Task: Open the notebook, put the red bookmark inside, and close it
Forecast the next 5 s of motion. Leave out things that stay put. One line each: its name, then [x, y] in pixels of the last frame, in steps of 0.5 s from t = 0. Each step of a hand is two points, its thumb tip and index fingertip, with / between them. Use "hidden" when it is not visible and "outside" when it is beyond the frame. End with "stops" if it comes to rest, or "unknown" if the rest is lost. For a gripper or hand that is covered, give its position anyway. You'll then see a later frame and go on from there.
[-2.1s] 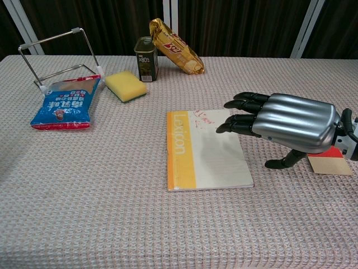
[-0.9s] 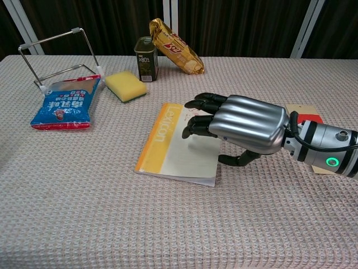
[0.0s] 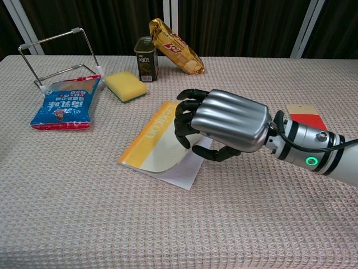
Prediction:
yellow and white notebook: [174, 145] [226, 149] [236, 151] [214, 148] [194, 143] [201, 148] [205, 151] stops
silver and black robot hand: [193, 148]/[188, 148] [241, 131]/[234, 132] [207, 127]/[197, 129] [142, 140]/[122, 140] [141, 128]/[78, 114] [211, 127]/[172, 115] [233, 140]/[199, 133] [237, 137]/[202, 128] [239, 135]/[204, 123] [245, 135]/[210, 122] [277, 121]/[237, 105]

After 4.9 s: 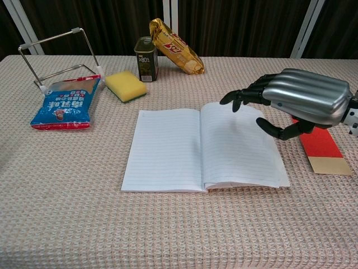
red bookmark with tan ends: [317, 139] [317, 139] [317, 139] [317, 139] [318, 137] [323, 127] [320, 93] [227, 118] [180, 141] [179, 151] [179, 150]
silver and black robot hand: [257, 120]/[220, 103] [356, 127]/[303, 110] [344, 147]/[289, 128] [341, 151]/[290, 135] [339, 146]/[295, 135] [341, 136]/[302, 125] [339, 110]/[298, 94] [243, 130]/[207, 116] [197, 148]/[160, 131] [201, 156]/[154, 132] [194, 147]/[151, 125]

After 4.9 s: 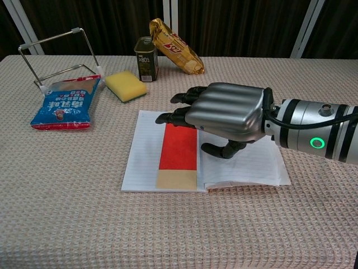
yellow and white notebook: [205, 148] [204, 149] [204, 149] [205, 150] [205, 148] [205, 148] [205, 145] [194, 141] [169, 145] [163, 149] [162, 151]
red bookmark with tan ends: [179, 150] [181, 150] [186, 150] [188, 150] [186, 150] [186, 150] [185, 150] [183, 150] [181, 153] hidden hidden
silver and black robot hand: [201, 147]/[156, 122] [182, 148]/[146, 133] [192, 151]/[156, 134] [202, 152]/[164, 136] [225, 127]/[186, 98] [273, 146]/[241, 115] [290, 160]/[251, 115] [253, 154]/[212, 101] [192, 151]/[157, 105] [188, 151]/[151, 92] [217, 128]/[181, 70]

